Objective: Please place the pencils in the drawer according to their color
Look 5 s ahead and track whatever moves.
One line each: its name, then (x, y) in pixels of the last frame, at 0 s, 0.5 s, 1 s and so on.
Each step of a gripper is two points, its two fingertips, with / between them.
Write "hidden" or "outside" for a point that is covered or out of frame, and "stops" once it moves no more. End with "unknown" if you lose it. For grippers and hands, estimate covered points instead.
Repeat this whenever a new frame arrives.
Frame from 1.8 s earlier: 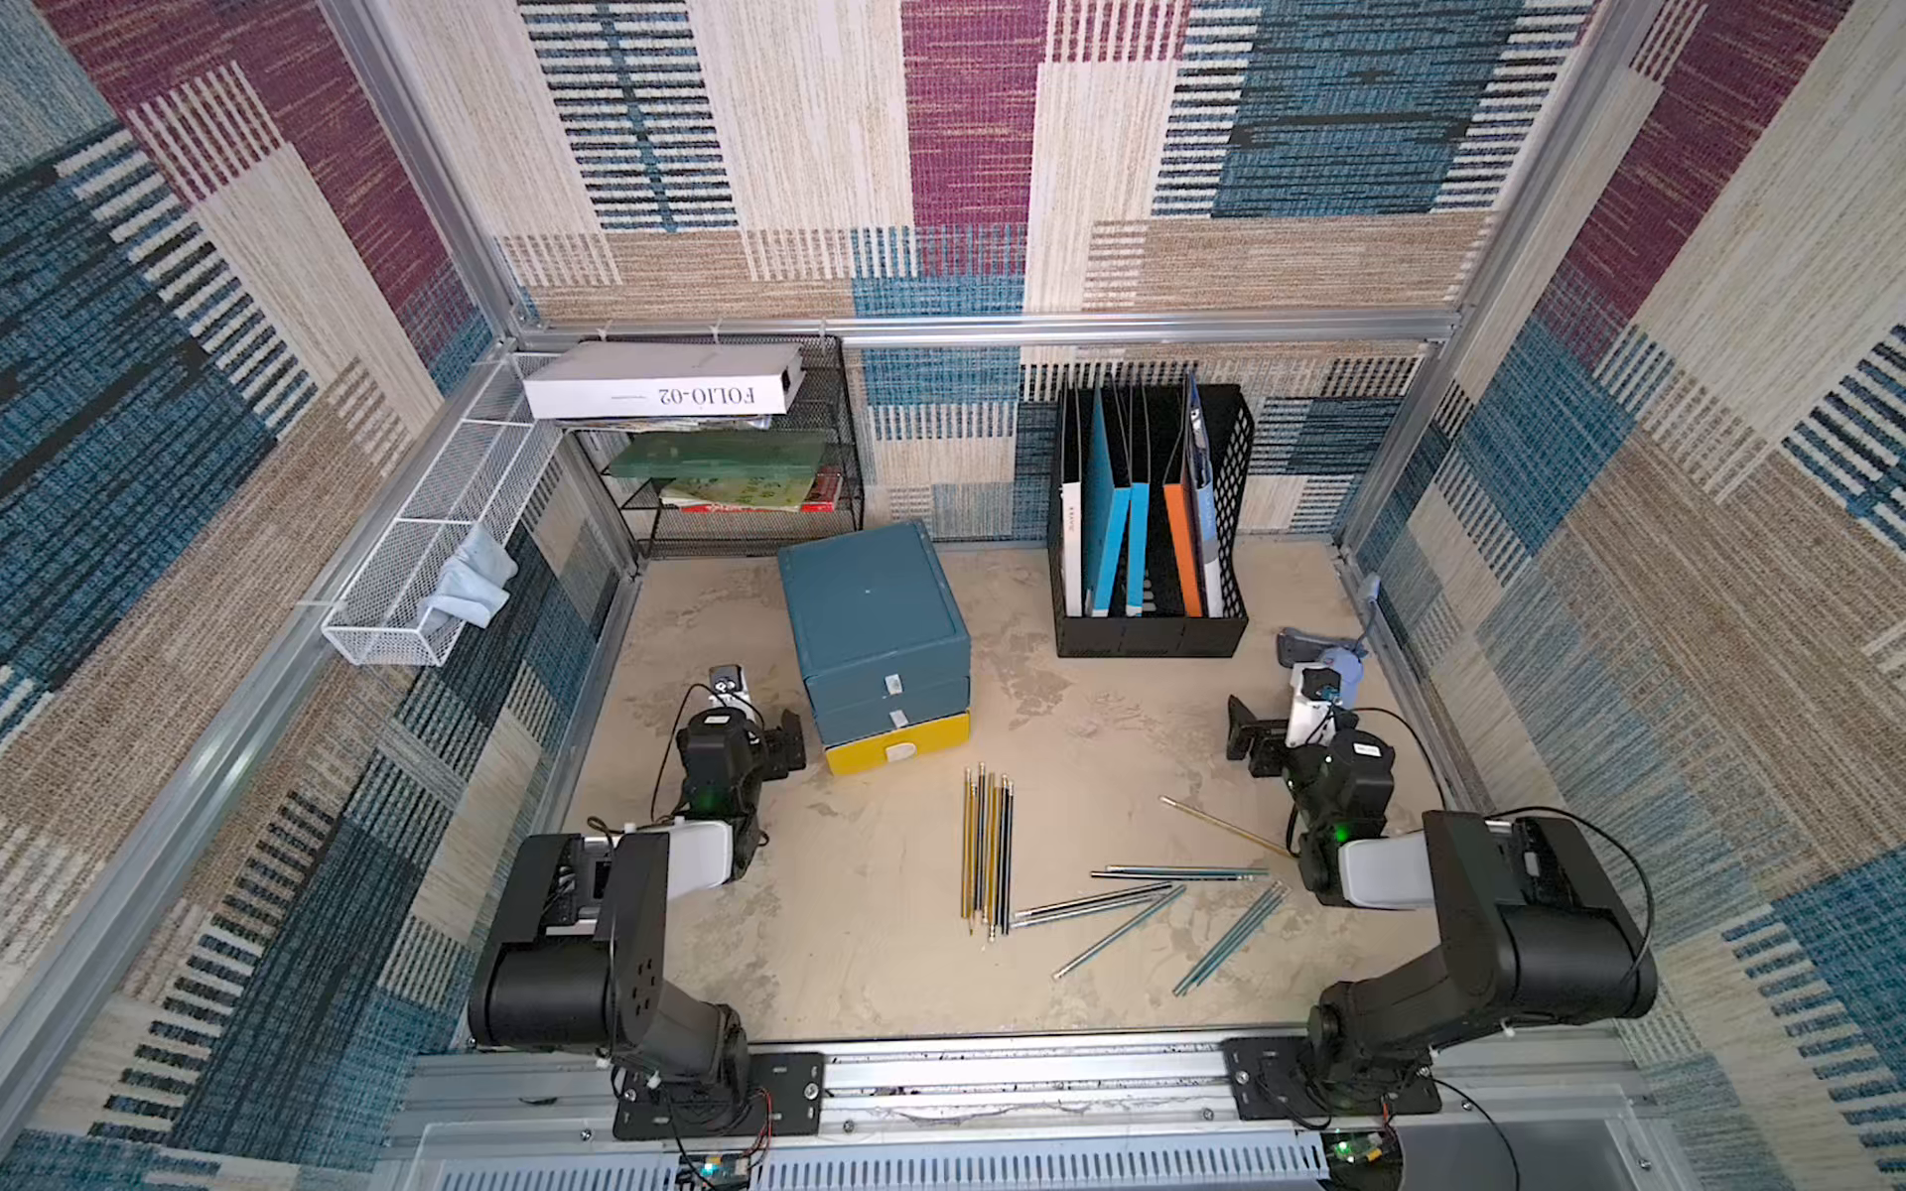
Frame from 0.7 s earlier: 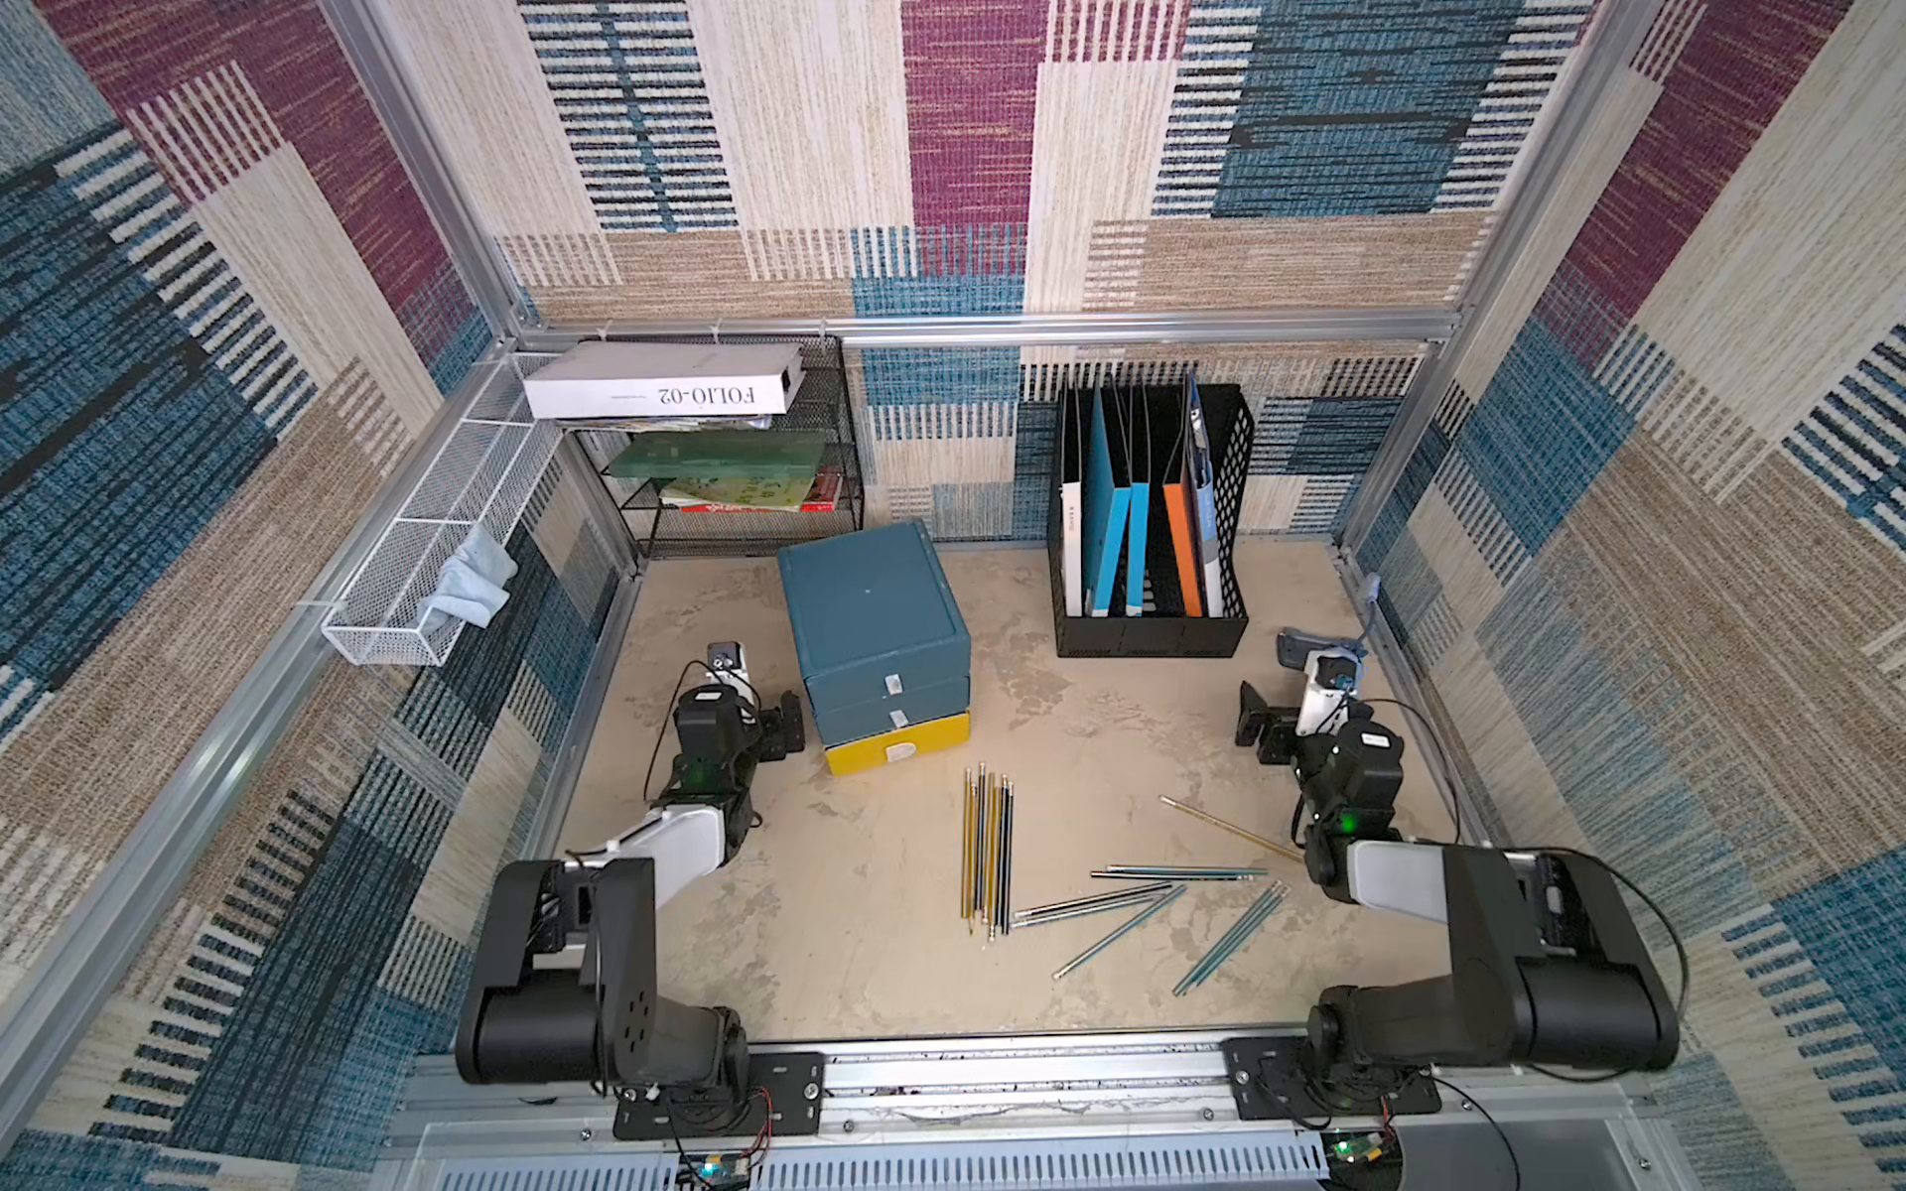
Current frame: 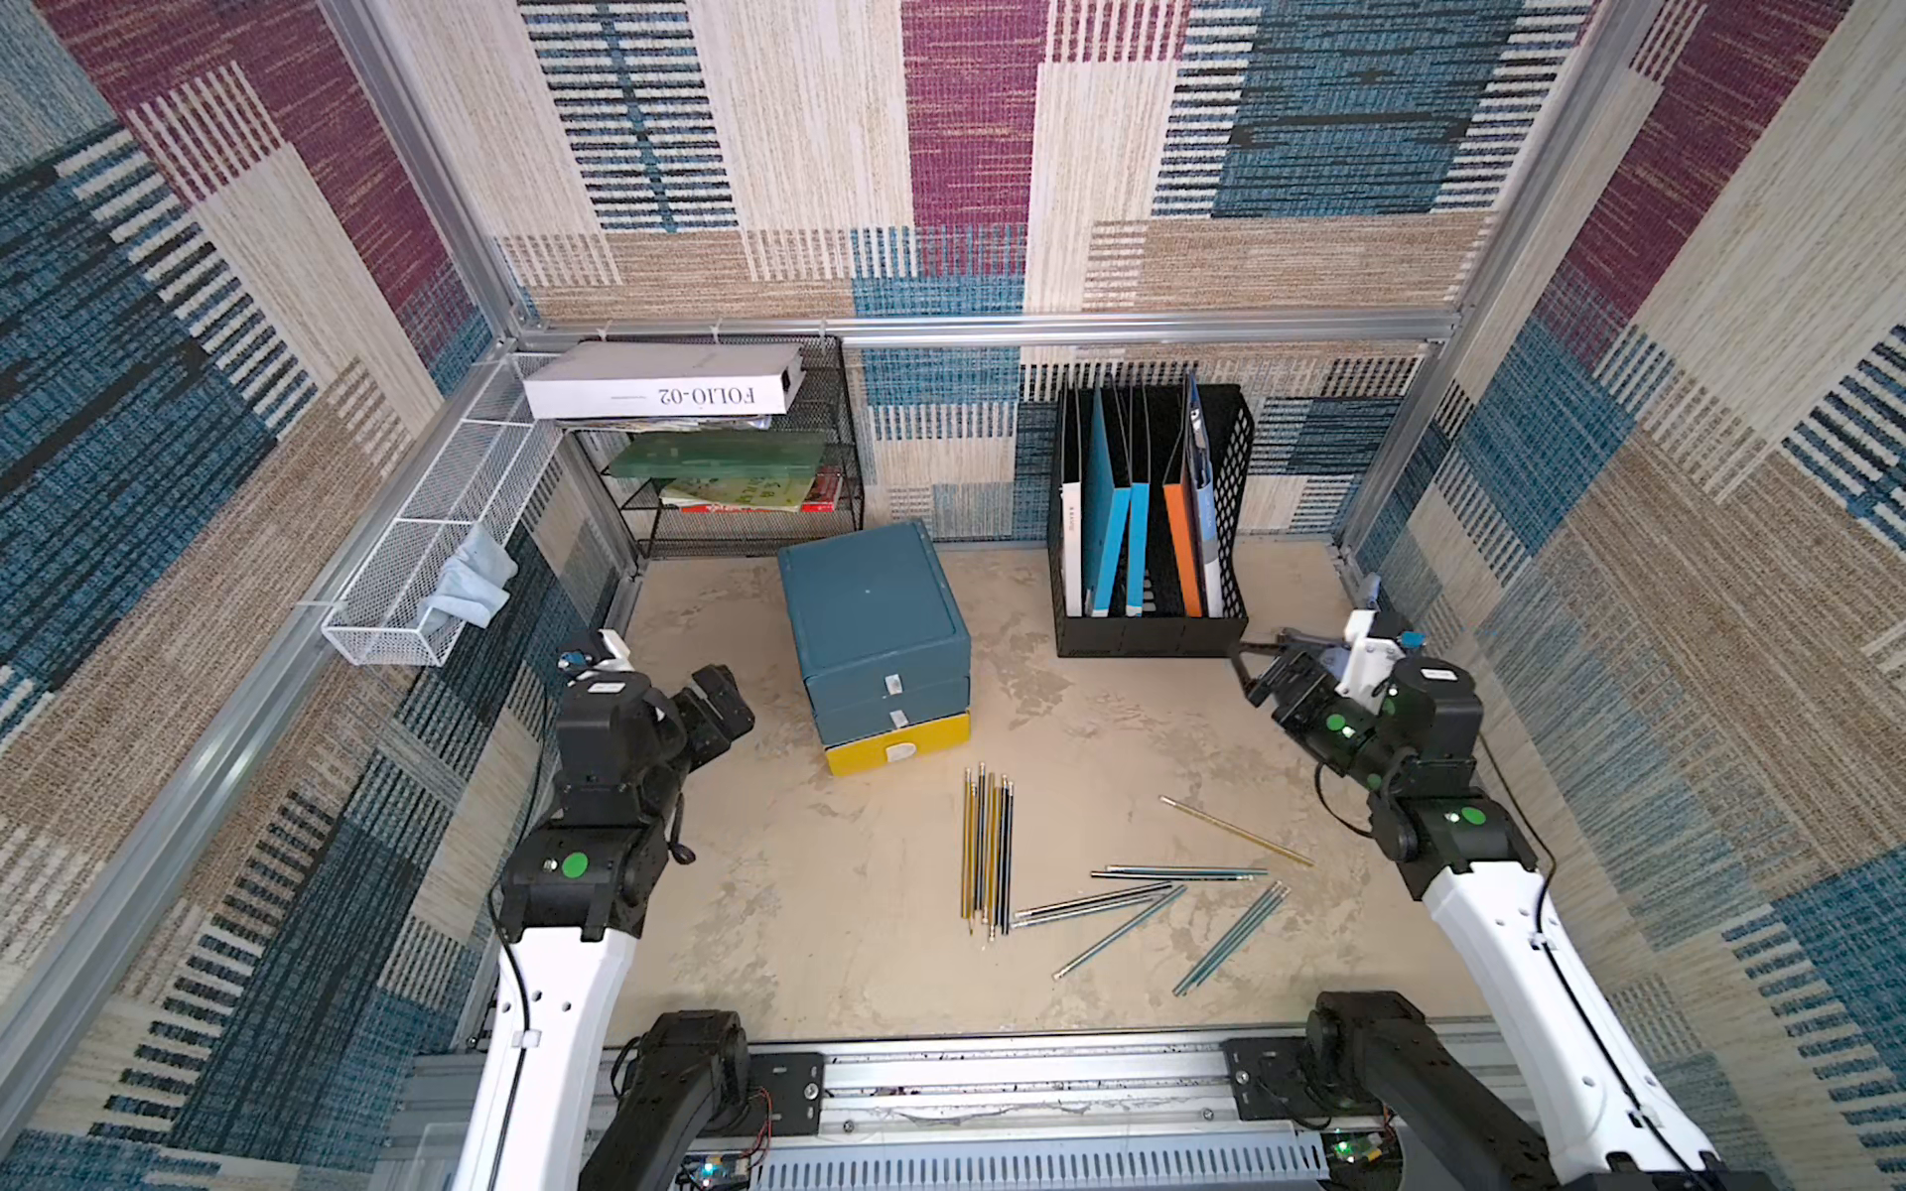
teal drawer with white tab: (882, 640) (882, 640) (882, 640) (878, 631) (876, 616) (876, 610) (876, 610) (876, 611) (883, 622) (913, 657) (929, 676)
robot's left gripper: (650, 720)/(728, 672) (724, 641)/(794, 598) (775, 667)/(848, 634) (757, 660)/(832, 624) (755, 670)/(830, 635) (752, 634)/(827, 600) (756, 635)/(827, 602) (762, 640)/(831, 605) (770, 639)/(836, 603) stops
robot's right gripper: (1232, 646)/(1274, 685) (1034, 716)/(1073, 750) (963, 683)/(999, 714) (927, 655)/(960, 683) (920, 585)/(955, 615) (936, 640)/(964, 670) (910, 637)/(925, 658) (903, 635)/(911, 648) (917, 650)/(918, 652) (955, 689)/(956, 691) (976, 716)/(980, 722)

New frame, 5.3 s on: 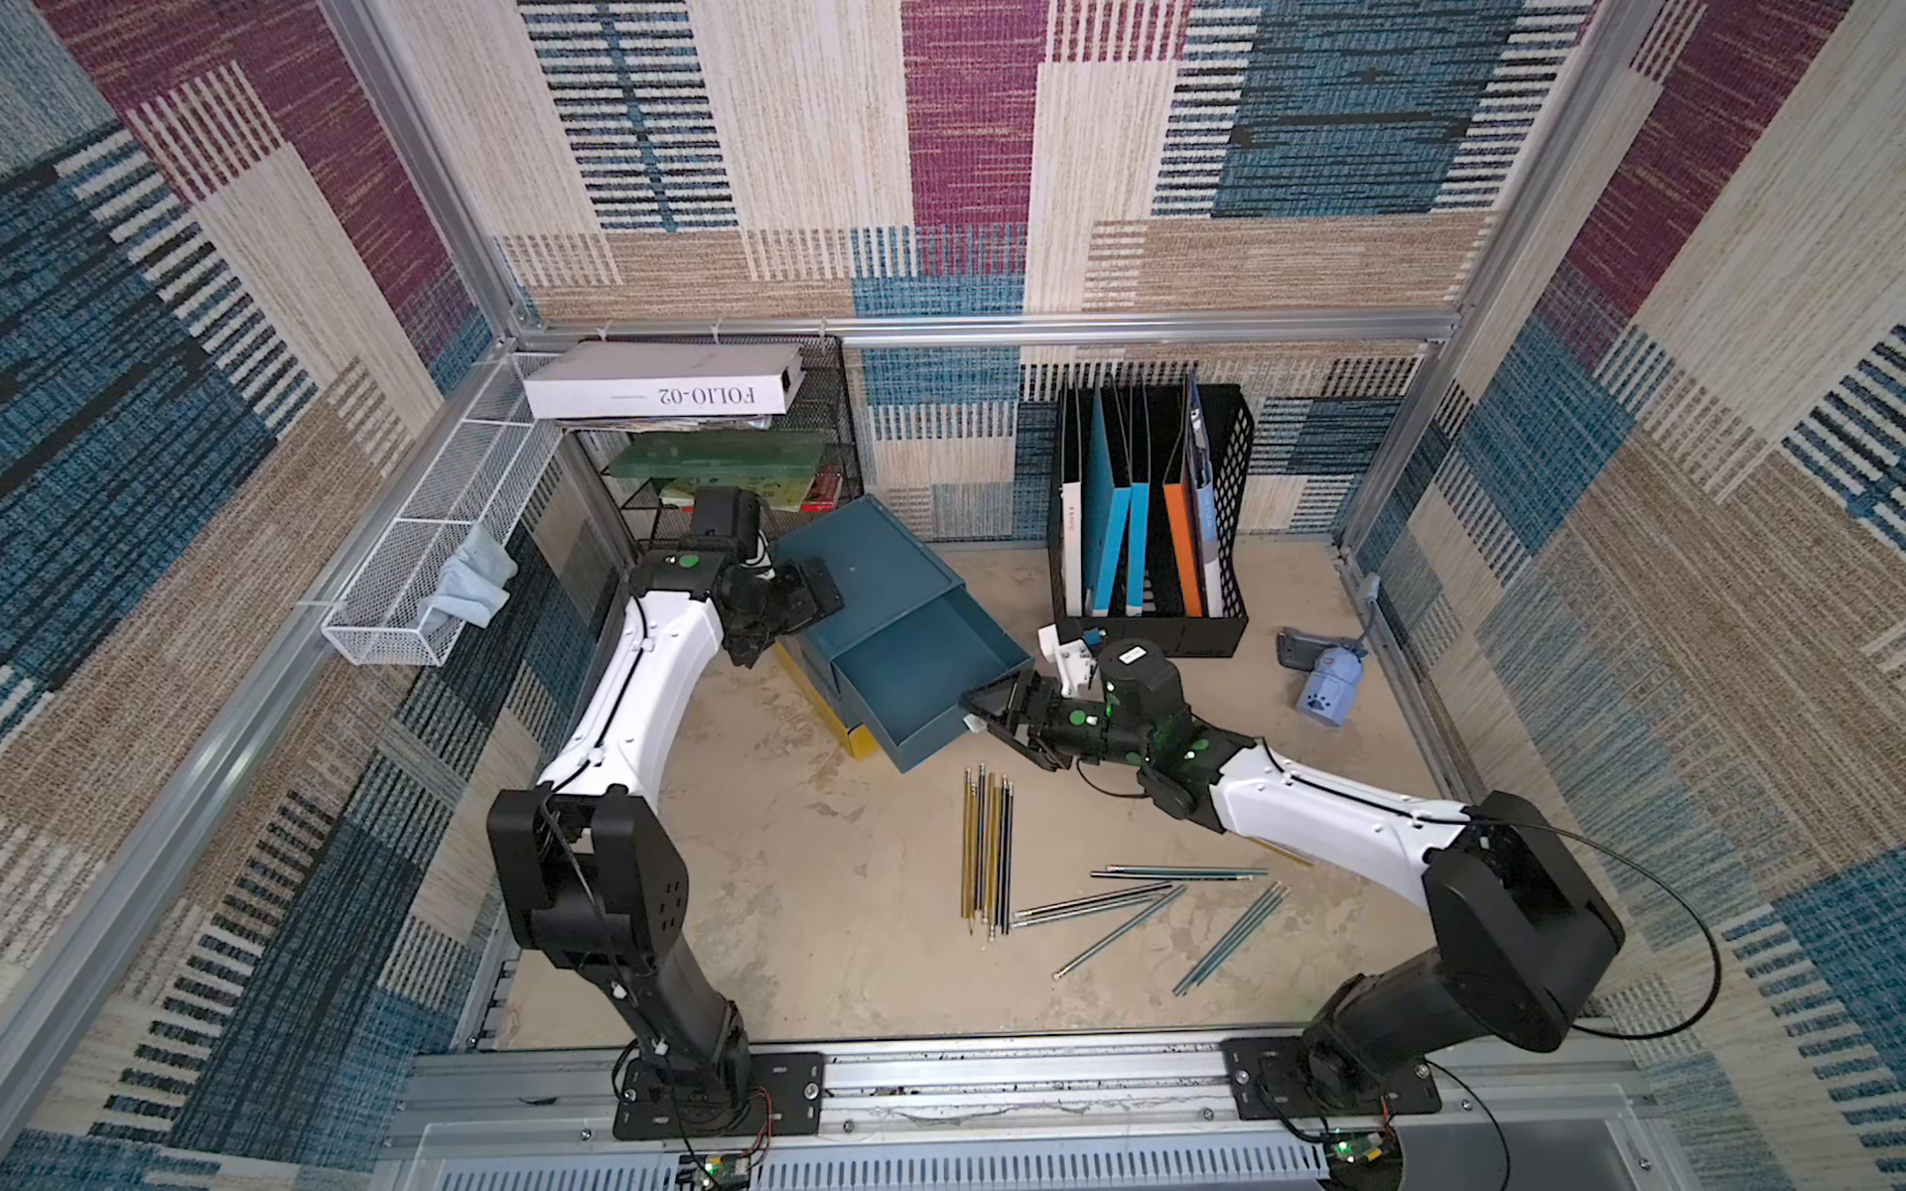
robot's left gripper: (775, 639)/(839, 601) (758, 644)/(827, 603) (771, 752)/(844, 714) (823, 863)/(907, 852) (858, 858)/(943, 867) (872, 883)/(949, 898) (897, 870)/(968, 883) (903, 866)/(969, 877) (914, 871)/(951, 876) (917, 876)/(925, 877) (919, 888)/(923, 889)
robot's right gripper: (962, 697)/(989, 724) (986, 707)/(1025, 736) (1035, 737)/(1083, 765) (1075, 785)/(1134, 808) (1071, 786)/(1131, 811) (1084, 783)/(1145, 811) stops

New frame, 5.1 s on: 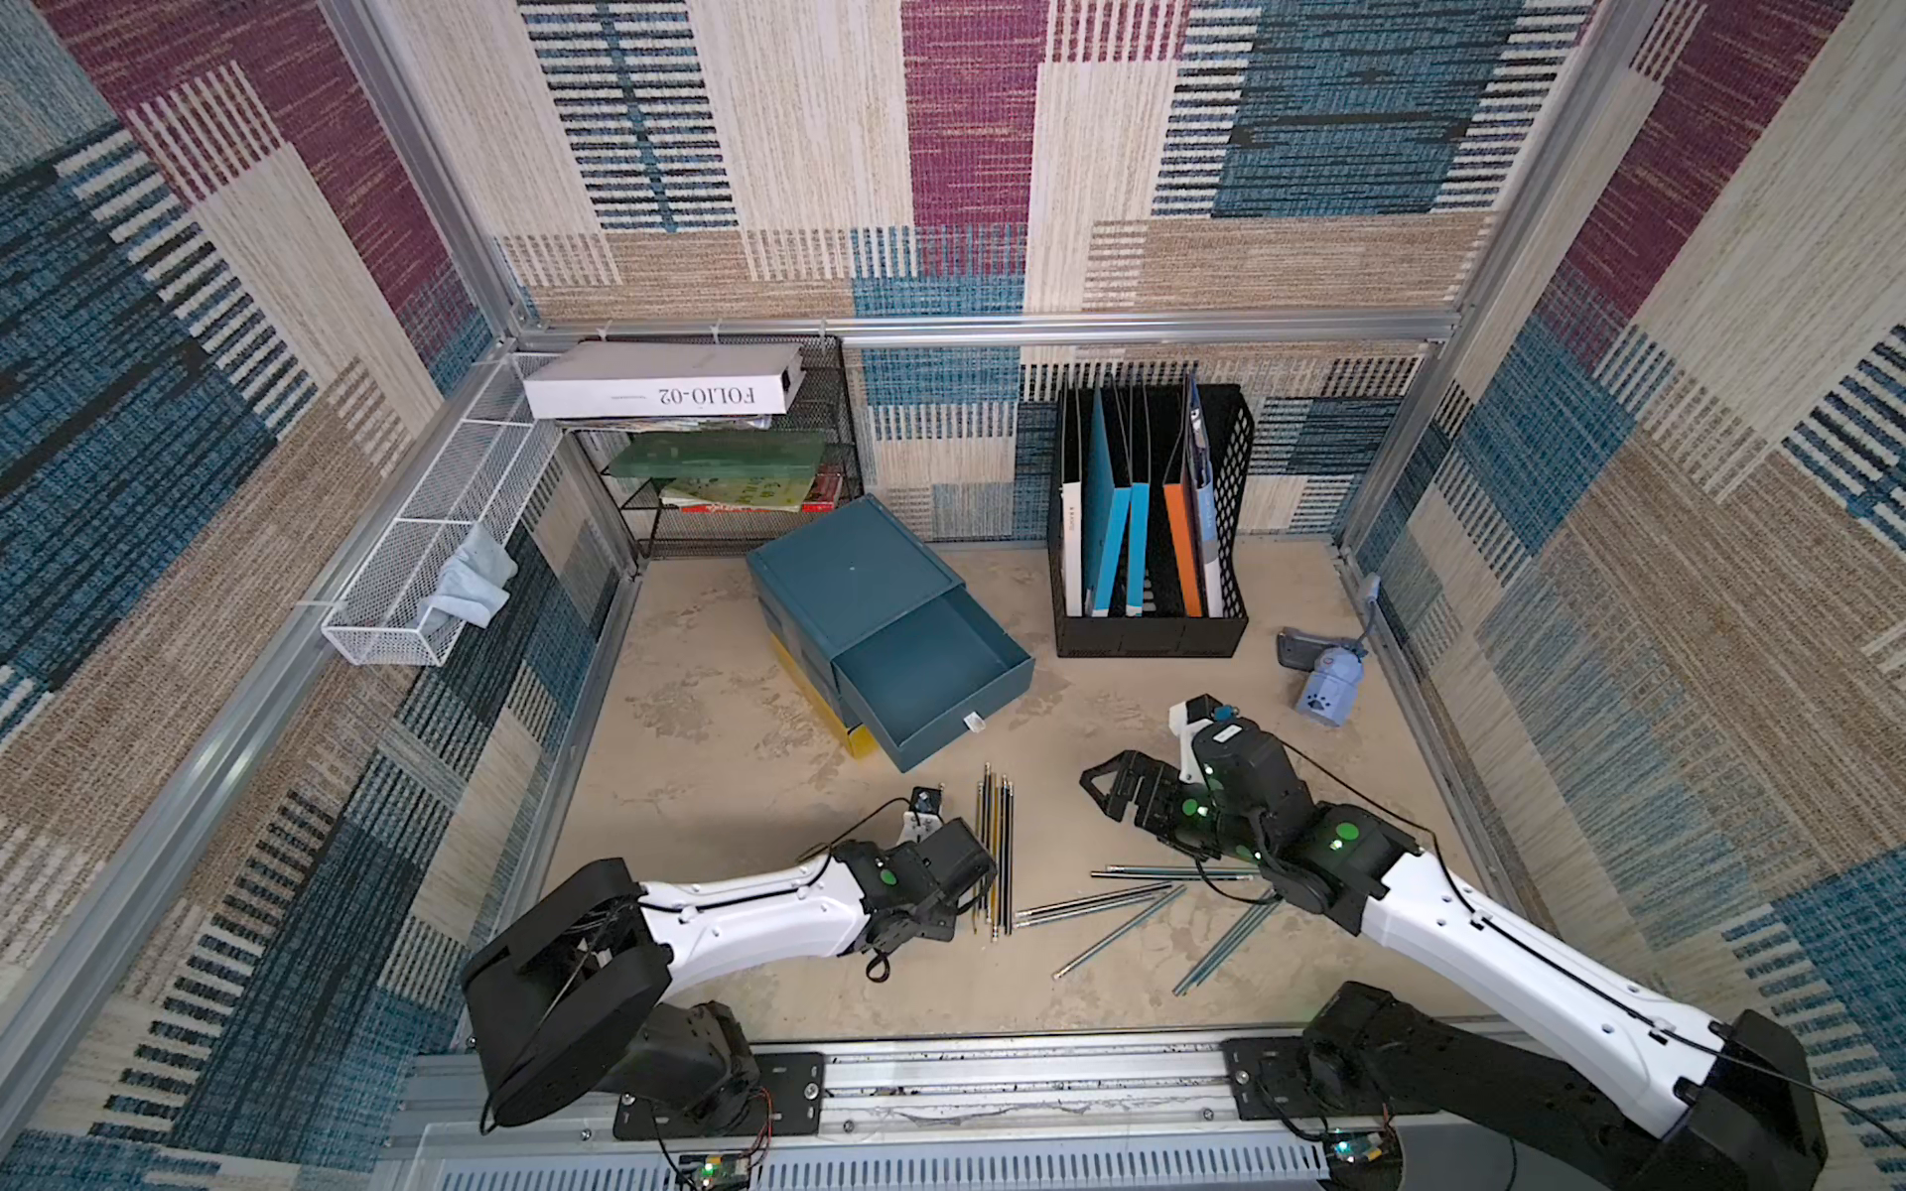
yellow pencil: hidden hidden (968, 866) (967, 866) (965, 864) (965, 863) (964, 863) (958, 863) (941, 887) (932, 935) (982, 911)
robot's left gripper: (918, 894)/(921, 895) (917, 894)/(920, 895) (925, 879)/(963, 888) (942, 855)/(974, 863) (941, 852)/(971, 858) (954, 848)/(970, 850) (933, 850)/(963, 853) (941, 851)/(943, 851) (931, 874)/(935, 874) (934, 913)/(938, 914) (1010, 890)/(1015, 892)

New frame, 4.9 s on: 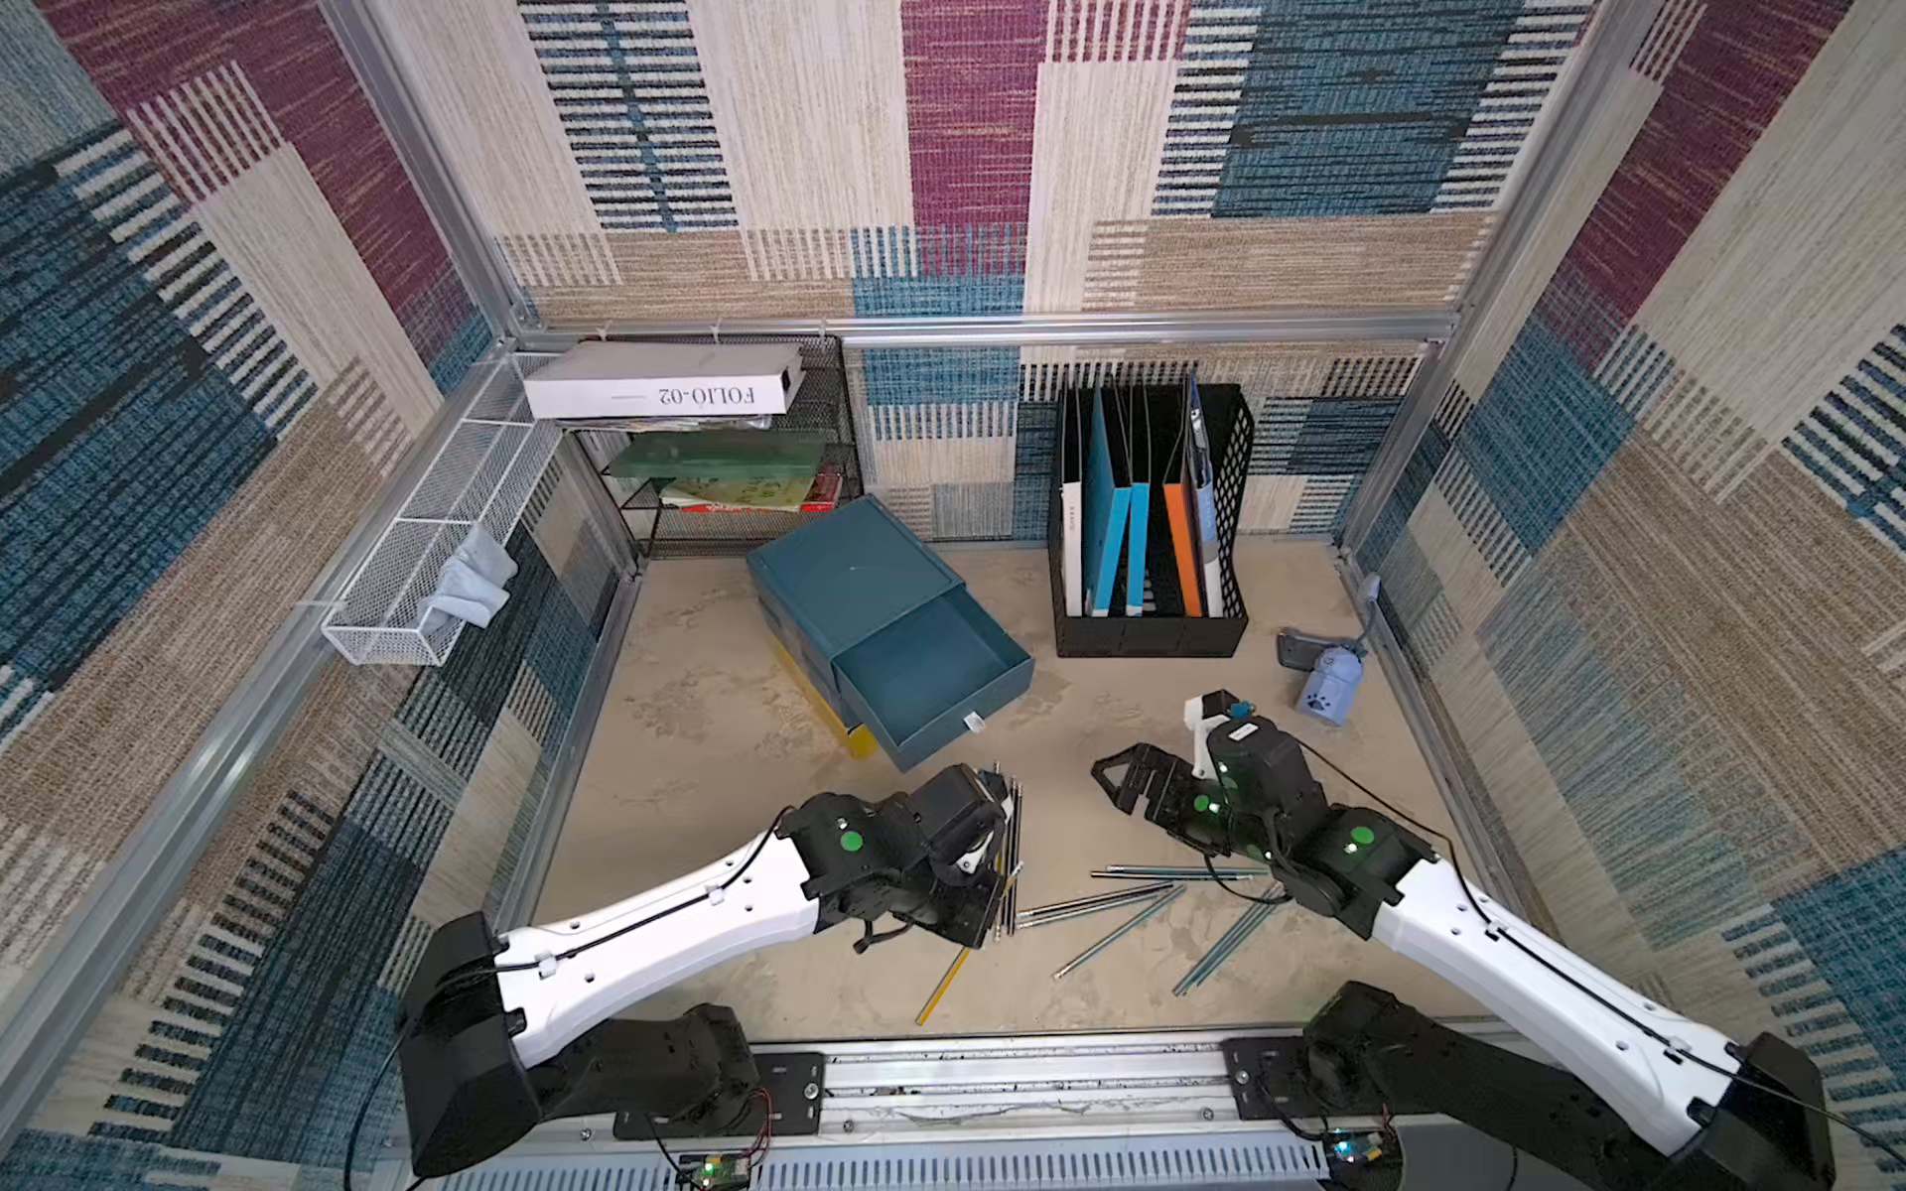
yellow pencil: (965, 950) (1016, 813) (972, 727) (929, 640) (926, 658) (931, 676) (939, 688) stops
robot's left gripper: (986, 914)/(991, 916) (1034, 761)/(1039, 763) (929, 627)/(934, 627) (923, 605)/(927, 606) (928, 652)/(933, 653) (923, 641)/(959, 651) (910, 626)/(959, 634) (905, 812)/(959, 818) (898, 874)/(951, 873) (908, 865)/(960, 873) (936, 902)/(982, 918)

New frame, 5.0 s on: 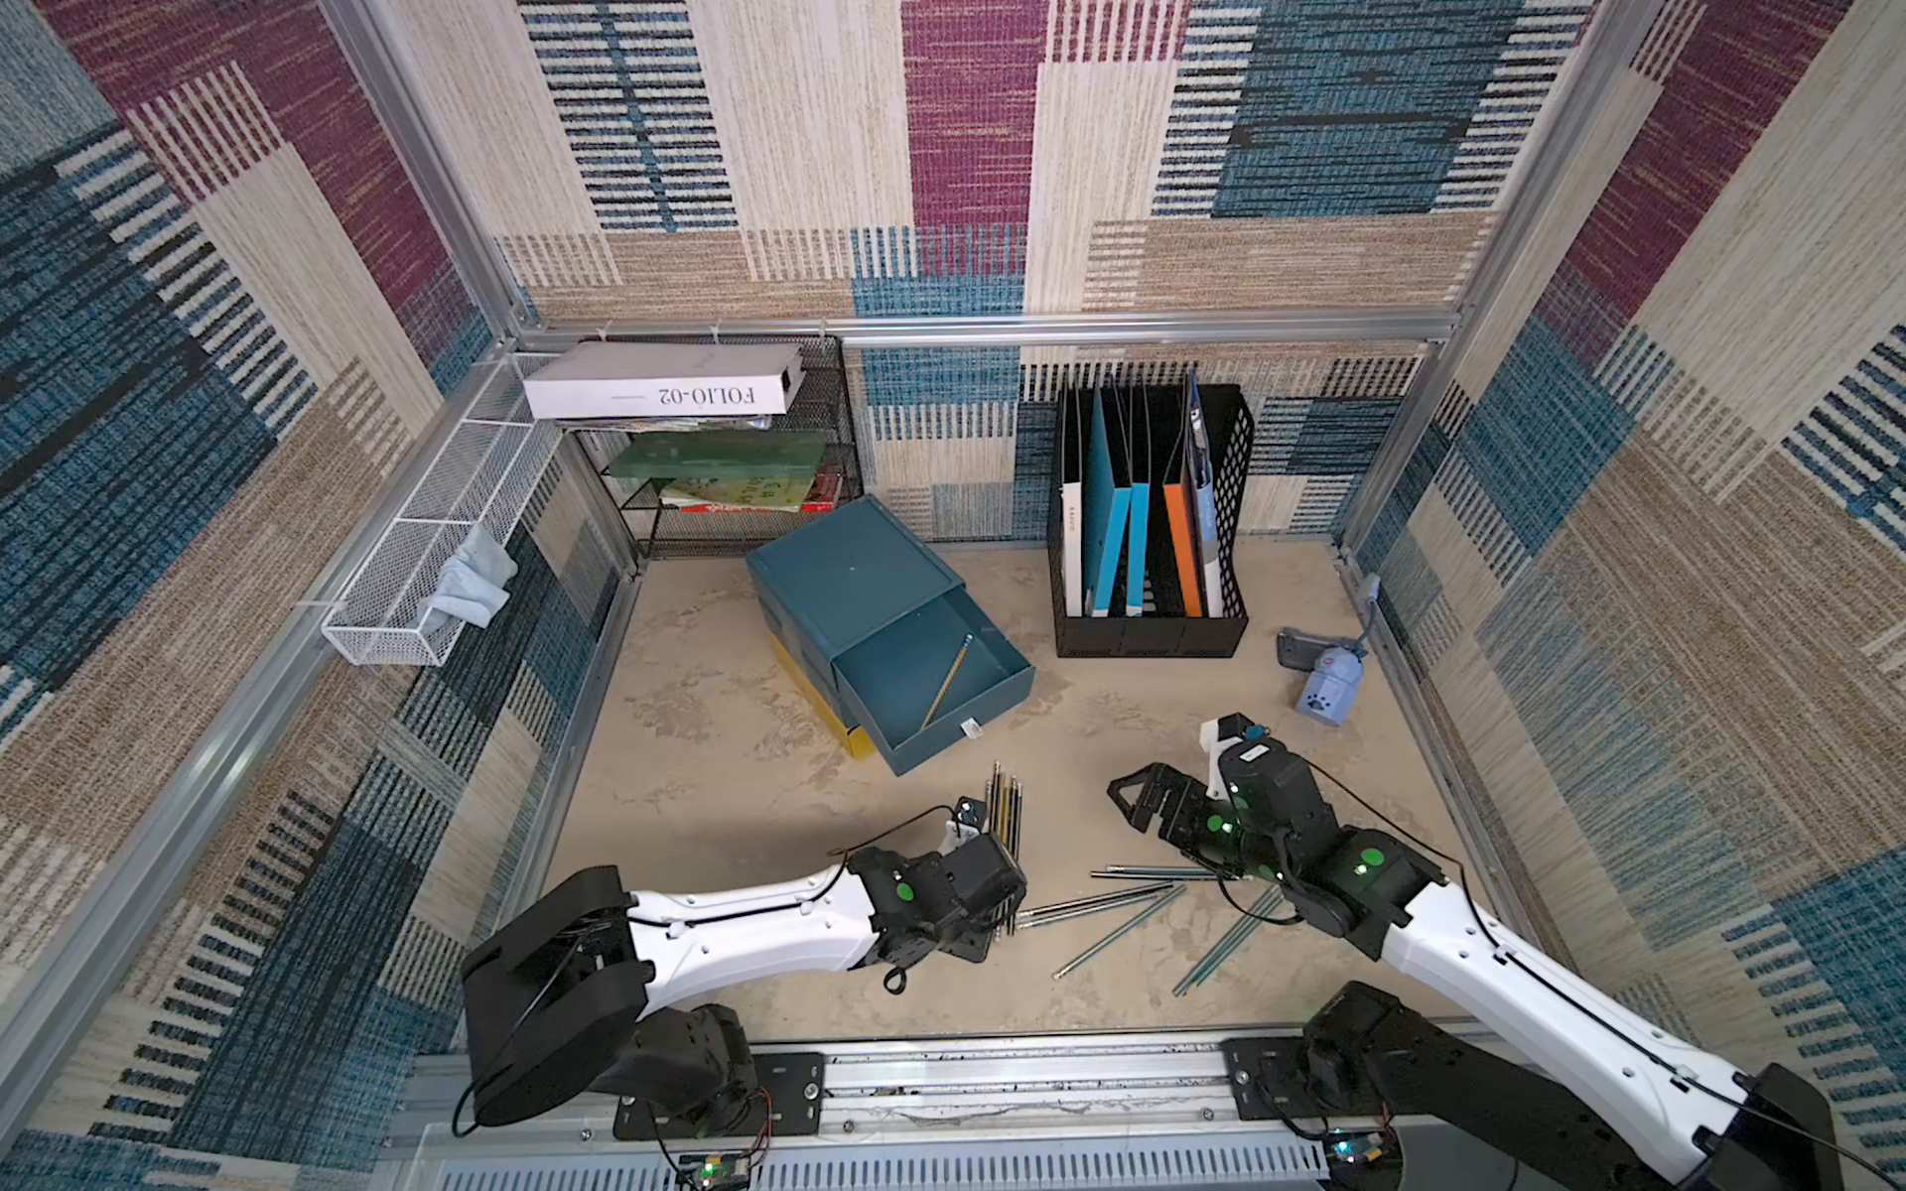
yellow pencil: (986, 849) (986, 849) (986, 849) (986, 849) (986, 849) (986, 849) (986, 849) (970, 862) (947, 890) (951, 906) (997, 900)
robot's left gripper: (938, 902)/(984, 917) (940, 888)/(985, 902) (938, 885)/(979, 897) (934, 866)/(979, 876) (924, 870)/(969, 880) (934, 867)/(976, 876) (949, 863)/(967, 867) (949, 868)/(954, 869) (935, 901)/(940, 901) (921, 919)/(925, 920) (978, 894)/(980, 895)

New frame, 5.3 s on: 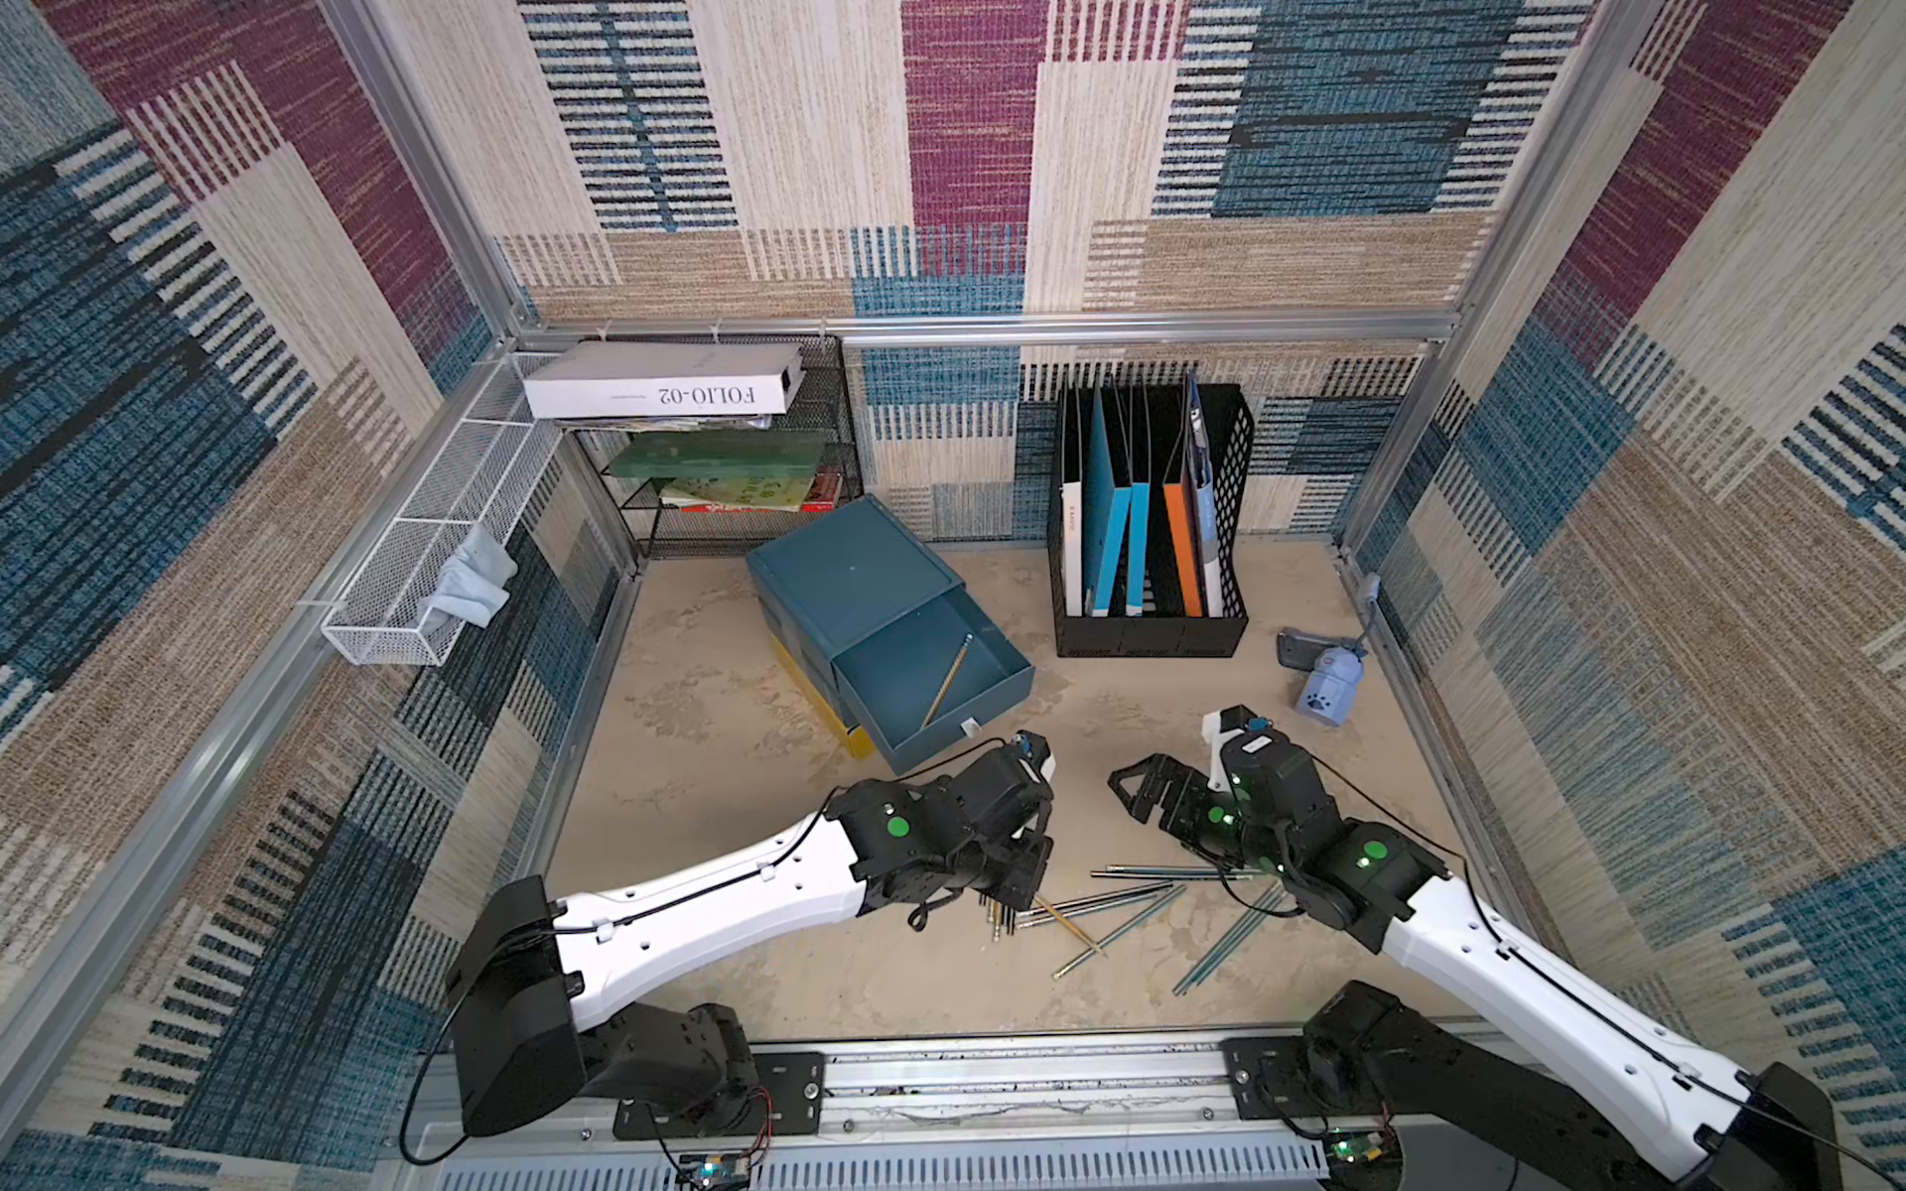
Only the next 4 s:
yellow pencil: (1024, 896) (1045, 846) (1066, 858) (1066, 858) (1066, 858) (1060, 856) (1063, 847) (1060, 806) (1016, 710)
robot's left gripper: (1029, 860)/(1032, 861) (959, 874)/(1000, 889) (905, 852)/(959, 854) (874, 849)/(930, 842) (859, 857)/(914, 847) (851, 860)/(905, 848) (850, 842)/(906, 829) (799, 770)/(869, 747) (773, 724)/(859, 692)
robot's right gripper: (1113, 778)/(1169, 813) (1083, 814)/(1142, 835) (1060, 837)/(1117, 837) (1051, 863)/(1101, 853) (1051, 873)/(1089, 858) (1059, 866)/(1072, 860) (1046, 845)/(1051, 843) (1059, 827)/(1064, 825) (997, 702)/(1002, 703)

